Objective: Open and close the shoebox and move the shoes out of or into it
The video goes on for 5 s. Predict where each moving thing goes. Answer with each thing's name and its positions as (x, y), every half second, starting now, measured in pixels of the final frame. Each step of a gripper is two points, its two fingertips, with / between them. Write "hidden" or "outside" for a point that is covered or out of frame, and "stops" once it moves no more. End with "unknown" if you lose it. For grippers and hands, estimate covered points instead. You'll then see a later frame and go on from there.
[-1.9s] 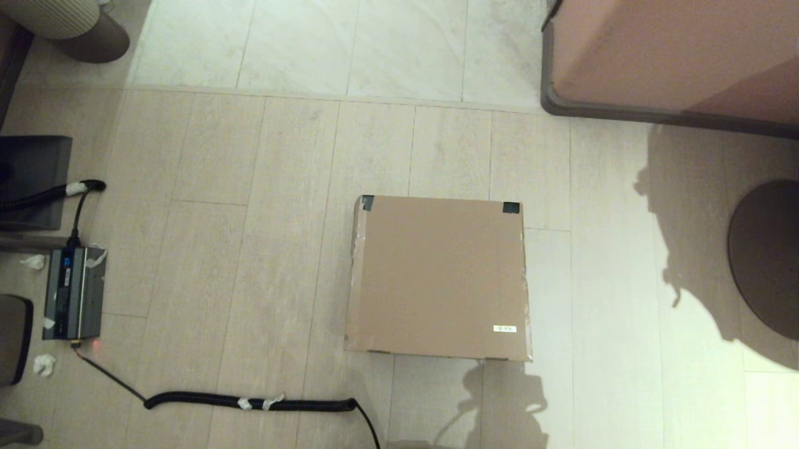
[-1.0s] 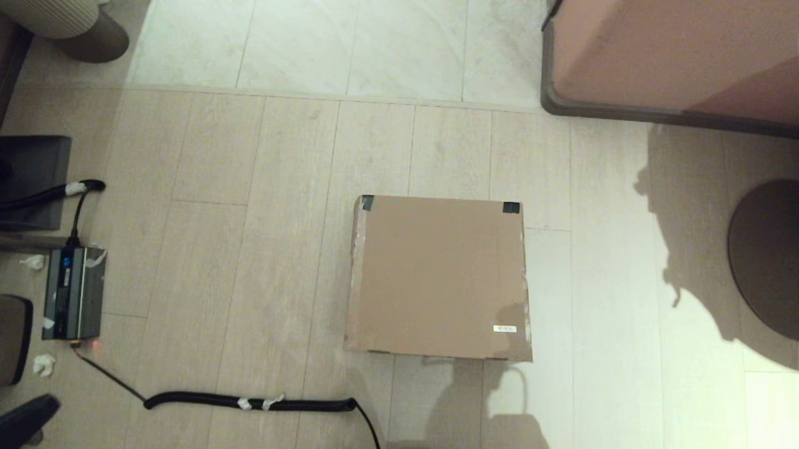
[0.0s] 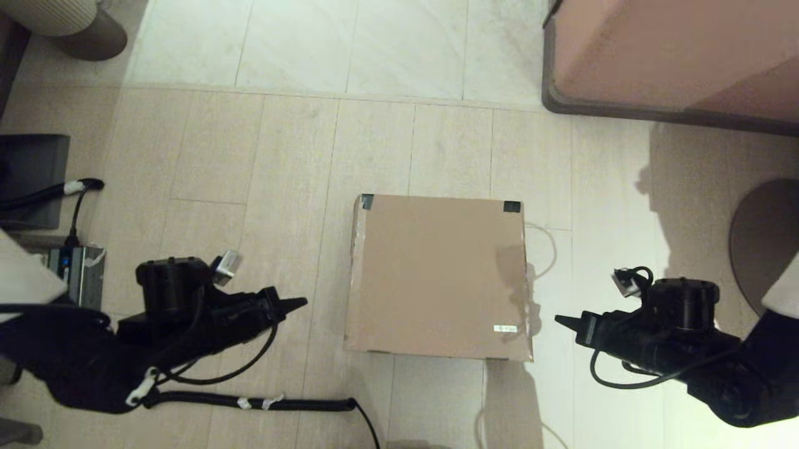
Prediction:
brown cardboard shoebox: (439, 277) (439, 277) (439, 277) (442, 275) (447, 271) (447, 268) (449, 266) (449, 258) (452, 231) (451, 189) (443, 188)
robot's left gripper: (300, 313)/(301, 312) (319, 300)/(320, 300) (338, 299)/(339, 299) (347, 298)/(348, 297) (353, 286)/(354, 286) (348, 271)/(349, 270) (341, 248)/(342, 247) (327, 223)/(328, 222) (289, 204)/(290, 203) (312, 211)/(313, 210) (316, 228)/(318, 227)
robot's right gripper: (557, 319)/(558, 319) (527, 324)/(528, 324) (524, 326)/(525, 327) (518, 324)/(519, 324) (520, 315)/(521, 316) (527, 302)/(528, 303) (539, 280)/(540, 281) (546, 252)/(547, 253) (548, 211)/(548, 212) (546, 154)/(546, 155) (547, 158)/(548, 159)

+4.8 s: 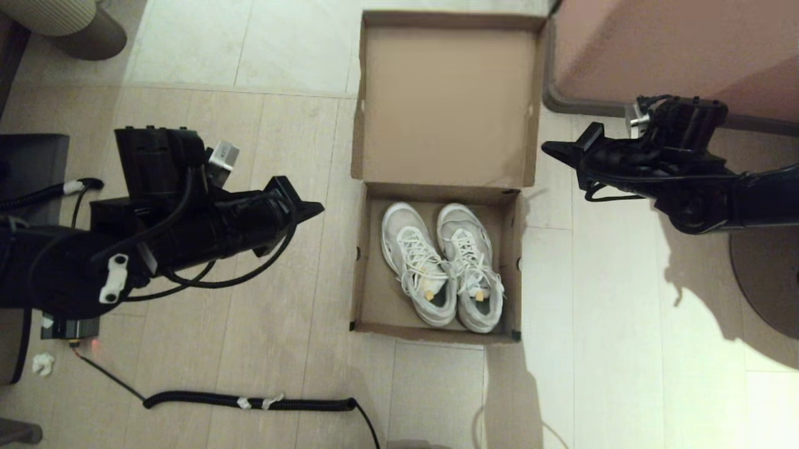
brown cardboard shoebox: (444, 173) (440, 210) stops
white sneaker: (418, 263) (418, 263) (418, 263) (418, 263) (418, 263) (418, 262) (420, 261) (427, 255) (467, 242) (595, 220) (587, 229)
white sneaker: (471, 268) (471, 268) (471, 268) (471, 268) (471, 268) (469, 267) (470, 267) (480, 265) (533, 259) (678, 243) (651, 250)
robot's left gripper: (317, 215)/(319, 214) (329, 234)/(331, 234) (264, 250)/(266, 249) (241, 256)/(243, 256) (237, 251)/(239, 250) (232, 250)/(234, 250) (229, 248)/(231, 247) (201, 216)/(203, 216) (197, 197)/(199, 196) (210, 208)/(212, 207) (218, 209)/(220, 208)
robot's right gripper: (544, 144)/(544, 145) (552, 186)/(553, 186) (503, 239)/(507, 239) (446, 272)/(477, 269) (432, 294)/(473, 289) (430, 279)/(471, 278) (444, 279)/(460, 278) (447, 264)/(460, 264) (479, 241)/(494, 245) (639, 217)/(656, 221) (618, 241)/(631, 245)

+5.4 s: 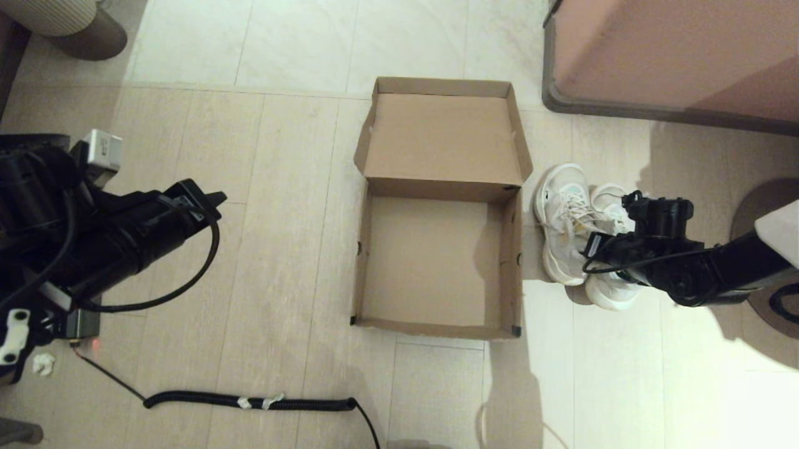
white sneaker: (567, 224) (567, 224) (567, 224) (567, 224) (567, 224) (567, 224) (567, 224) (567, 224) (568, 224) (577, 215) (589, 202)
white sneaker: (612, 247) (604, 250) (604, 251) (604, 251) (604, 251) (604, 251) (604, 251) (603, 251) (603, 253) (624, 248) (653, 240)
robot's left gripper: (220, 204)/(222, 204) (222, 209)/(223, 208) (215, 212)/(217, 211) (202, 219)/(204, 218) (196, 228)/(198, 227) (204, 222)/(206, 221) (214, 232)/(215, 231) (211, 235)/(213, 234) (210, 233)/(212, 232) (202, 233)/(203, 232) (209, 281)/(211, 280)
robot's right gripper: (591, 240)/(602, 243) (577, 253)/(604, 260) (592, 242)/(636, 253) (612, 234)/(667, 248) (622, 231)/(684, 247) (593, 222)/(647, 237) (581, 233)/(630, 249) (575, 246)/(620, 263) (582, 254)/(597, 260) (598, 257)/(610, 261) (631, 226)/(645, 231)

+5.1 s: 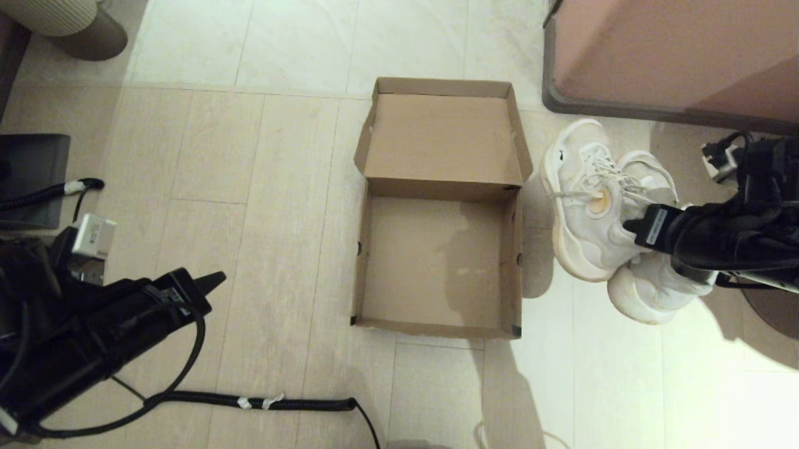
brown cardboard shoebox: (441, 208) (441, 208) (441, 208) (440, 209) (439, 210) (440, 212) (443, 208) (444, 194) stops
white sneaker: (591, 201) (520, 221) (450, 241) (419, 263) (416, 274) (420, 273) (430, 257) (433, 241) (429, 240) stops
white sneaker: (657, 239) (584, 257) (512, 275) (473, 290) (463, 299) (466, 297) (479, 279) (483, 265) (474, 262) (471, 256) (472, 251)
robot's left gripper: (214, 281)/(216, 281) (238, 269)/(240, 268) (243, 255)/(245, 254) (240, 244)/(242, 243) (236, 252)/(238, 251) (234, 249)/(236, 249) (229, 246)/(231, 245) (226, 246)/(228, 246) (228, 259)/(230, 258) stops
robot's right gripper: (627, 221)/(641, 226) (564, 209)/(579, 215) (482, 257)/(496, 260) (441, 285)/(453, 286) (438, 287)/(449, 288) (441, 284)/(451, 284) (452, 263)/(463, 264) (454, 244)/(465, 245) (445, 246)/(456, 247) (441, 253)/(462, 254) (441, 244)/(480, 246)

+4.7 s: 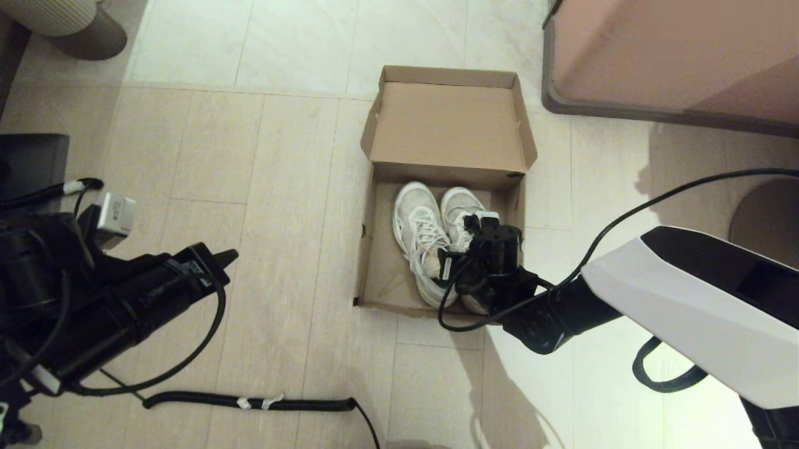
brown cardboard shoebox: (444, 193) (444, 193) (444, 193) (444, 193) (444, 193) (446, 201) (446, 223) (440, 234) (433, 245) stops
white sneaker: (426, 244) (426, 244) (426, 244) (426, 244) (426, 244) (427, 252) (428, 272) (422, 283) (416, 294) stops
white sneaker: (472, 251) (473, 251) (473, 251) (473, 251) (473, 251) (475, 258) (476, 278) (470, 290) (464, 303) stops
robot's left gripper: (229, 260)/(231, 259) (247, 236)/(249, 235) (308, 197)/(310, 197) (343, 193)/(344, 193) (365, 200)/(366, 200) (373, 218)/(375, 217) (375, 251)/(376, 251) (363, 274)/(364, 274) (343, 239)/(344, 238) (325, 236)/(327, 235) (330, 258)/(332, 258)
robot's right gripper: (438, 248)/(468, 249) (460, 241)/(504, 245) (555, 203)/(579, 212) (577, 206)/(578, 206) (534, 200)/(535, 201) (516, 216)/(517, 217) (511, 249)/(512, 250) (527, 276)/(528, 277) (557, 238)/(558, 239) (537, 209)/(537, 210) (515, 206)/(516, 207)

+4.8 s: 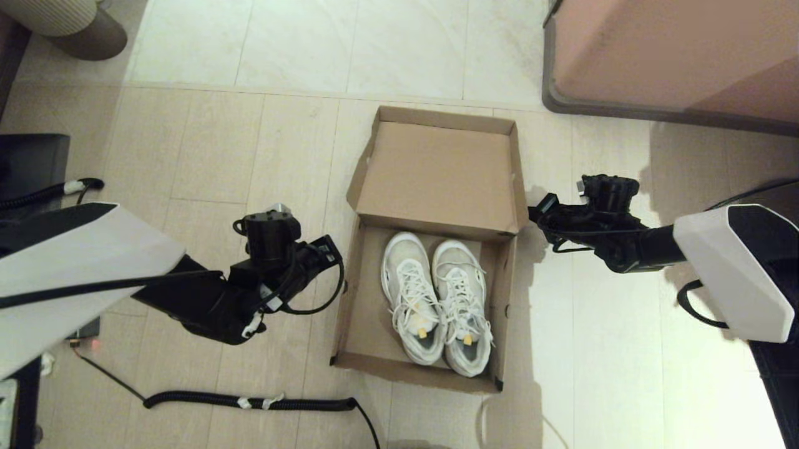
brown cardboard shoebox: (431, 249) (431, 249) (440, 253) (443, 235) (447, 217) (456, 212) (462, 215) (465, 220) (467, 227) (468, 235) (468, 256)
white sneaker: (413, 298) (413, 298) (424, 301) (427, 302) (428, 302) (431, 303) stops
white sneaker: (462, 308) (462, 308) (474, 309) (478, 307) (478, 307) stops
robot's left gripper: (327, 250)/(329, 250) (340, 271)/(342, 271) (355, 289)/(357, 288) (357, 291)/(358, 291) (359, 292)/(360, 292) (362, 293)/(364, 293) (365, 293)/(366, 292) (362, 285)/(364, 284) (342, 256)/(344, 256) (329, 172)/(331, 171) (267, 93)/(268, 91)
robot's right gripper: (521, 206)/(522, 207) (512, 206)/(512, 207) (512, 194)/(512, 195) (517, 176)/(517, 177) (523, 170)/(522, 171) (525, 166)/(524, 168) (533, 149)/(532, 151) (550, 132)/(549, 134) (558, 125)/(557, 127) (566, 131)/(565, 133) (574, 152)/(573, 155)

